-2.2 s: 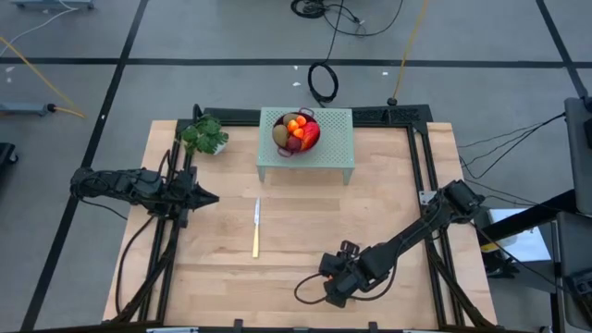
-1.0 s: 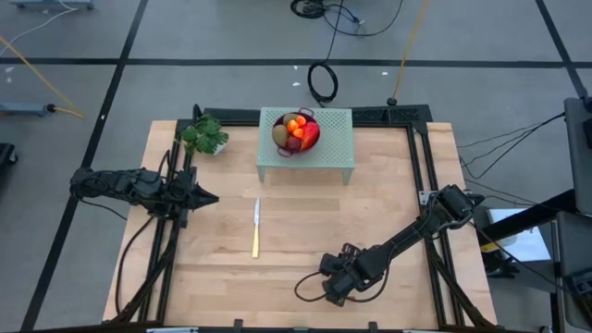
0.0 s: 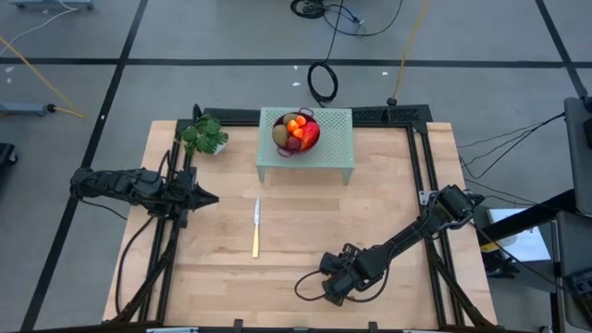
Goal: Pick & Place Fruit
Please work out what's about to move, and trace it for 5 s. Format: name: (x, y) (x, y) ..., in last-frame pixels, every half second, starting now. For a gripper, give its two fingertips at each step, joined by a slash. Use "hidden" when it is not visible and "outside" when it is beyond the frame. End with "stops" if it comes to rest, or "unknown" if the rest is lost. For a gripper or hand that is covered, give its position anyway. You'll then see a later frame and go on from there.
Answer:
small orange fruit: hidden hidden hidden (303, 248) (300, 198) (304, 148) (305, 139) stops
robot's right gripper: (333, 286)/(338, 273) (333, 285)/(338, 274) (335, 281)/(337, 275) (309, 265)/(311, 260) (294, 203)/(296, 197) (301, 150)/(304, 144) (309, 140)/(311, 135) (308, 142)/(310, 137) (305, 144)/(307, 138) stops

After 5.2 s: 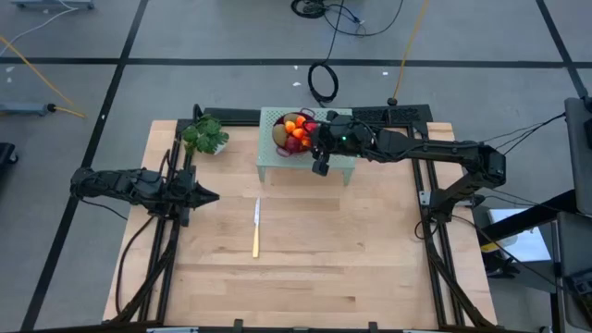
robot's left gripper: (220, 197)/(219, 198) (220, 197)/(219, 198) (219, 193)/(219, 195) (232, 209)/(232, 209) (244, 216)/(244, 216) (263, 235)/(263, 235) (268, 238)/(268, 238) (270, 245)/(270, 246) (258, 232)/(258, 232) (254, 230)/(258, 231) (249, 225)/(266, 227)
robot's right gripper: (303, 146)/(306, 136) (310, 145)/(313, 136) (325, 159)/(326, 159) (344, 172)/(344, 172) (360, 185)/(360, 185) (383, 186)/(383, 186) (395, 190)/(395, 190) (389, 197)/(389, 197) (384, 200)/(384, 200) stops

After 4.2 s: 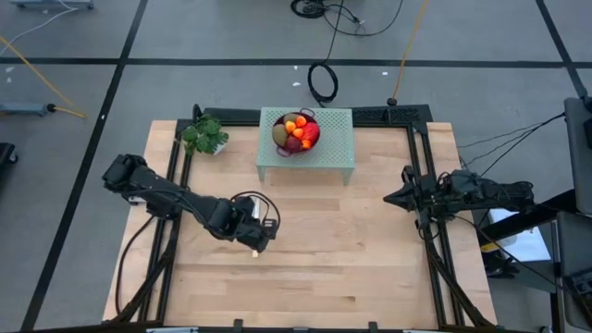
knife with yellow handle: (256, 228) (256, 228) (256, 228) (256, 228) (258, 228) (265, 228) (265, 226) (281, 220) (312, 208) (320, 201) (322, 198)
robot's left gripper: (256, 229)/(257, 229) (251, 227)/(262, 228) (250, 227)/(267, 229) (248, 235)/(264, 238) (251, 240)/(264, 243) (258, 241)/(261, 241) (258, 240)/(261, 241) (277, 236)/(280, 237) (310, 225)/(312, 226) (321, 211)/(323, 213) (321, 212)/(323, 214)
robot's right gripper: (384, 200)/(384, 200) (384, 200)/(384, 200) (384, 200)/(384, 200) (384, 200)/(384, 200) (384, 200)/(384, 200) (384, 200)/(384, 200) (384, 200)/(384, 200) (384, 199)/(384, 199) (389, 208)/(389, 208) (380, 213)/(378, 210) (364, 224)/(356, 214)

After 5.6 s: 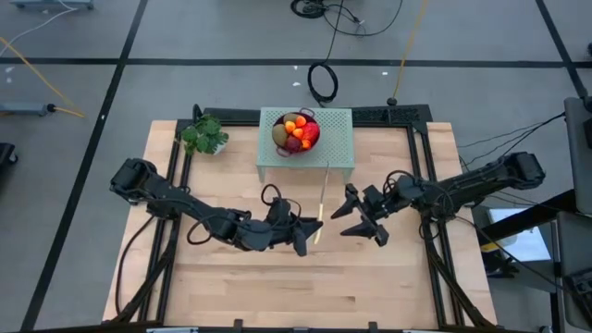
knife with yellow handle: (322, 203) (322, 205) (322, 205) (322, 203) (324, 201) (325, 200) (325, 199) (326, 198) (340, 177) (344, 153) (341, 138)
robot's left gripper: (321, 219)/(323, 221) (320, 221)/(322, 223) (320, 221)/(322, 224) (320, 219)/(322, 222) (321, 214)/(323, 217) (322, 214)/(324, 217) (322, 213)/(325, 217) (318, 212)/(324, 221) (297, 207)/(305, 216) (282, 202)/(290, 212) (263, 190)/(272, 200)
robot's right gripper: (341, 233)/(332, 218) (330, 226)/(322, 212) (320, 222)/(314, 208) (319, 220)/(314, 210) (317, 214)/(314, 206) (316, 211)/(315, 208) (316, 211)/(315, 208) (317, 211)/(316, 208) (334, 184)/(334, 181) (337, 158)/(338, 157) (334, 138)/(336, 137)

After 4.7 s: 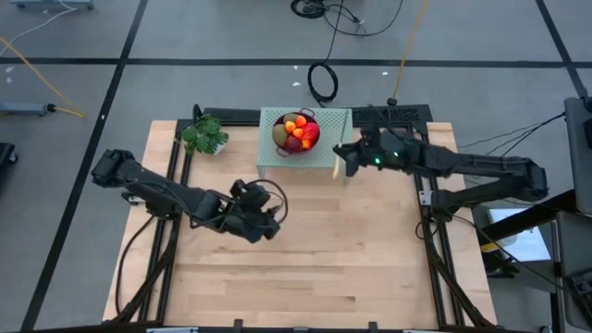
knife with yellow handle: (340, 144) (341, 134) (338, 136) (337, 136) (333, 134) (333, 130) (330, 130) (331, 130) (330, 133) (325, 137) (325, 137)
robot's left gripper: (273, 195)/(281, 205) (260, 187)/(269, 197) (251, 188)/(258, 198) (244, 194)/(246, 205) stops
robot's right gripper: (333, 149)/(335, 148) (336, 139)/(338, 138) (332, 143)/(334, 142) (332, 142)/(335, 142) (325, 140)/(328, 140) (326, 138)/(329, 138) (325, 138)/(328, 138) (327, 137)/(329, 138) (327, 136)/(331, 136) (327, 135)/(331, 136) (332, 138)/(333, 138)

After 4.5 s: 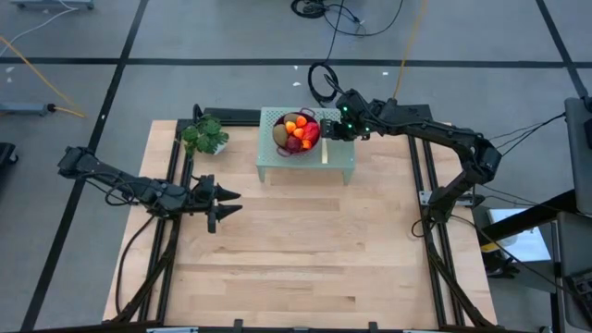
robot's left gripper: (241, 196)/(242, 207) (241, 195)/(242, 206) (233, 186)/(234, 197) (232, 182)/(233, 193) (232, 182)/(233, 193) (231, 179)/(233, 190) (233, 181)/(233, 193) (236, 178)/(236, 190) (229, 180)/(228, 192) (223, 184)/(223, 197) (227, 193)/(225, 206)
robot's right gripper: (327, 135)/(331, 136) (332, 138)/(333, 138) (339, 130)/(339, 130) (356, 141)/(356, 141) (374, 144)/(374, 144) (377, 147)/(377, 147) (383, 150)/(383, 150) (380, 155)/(380, 155) (378, 157)/(378, 157) stops

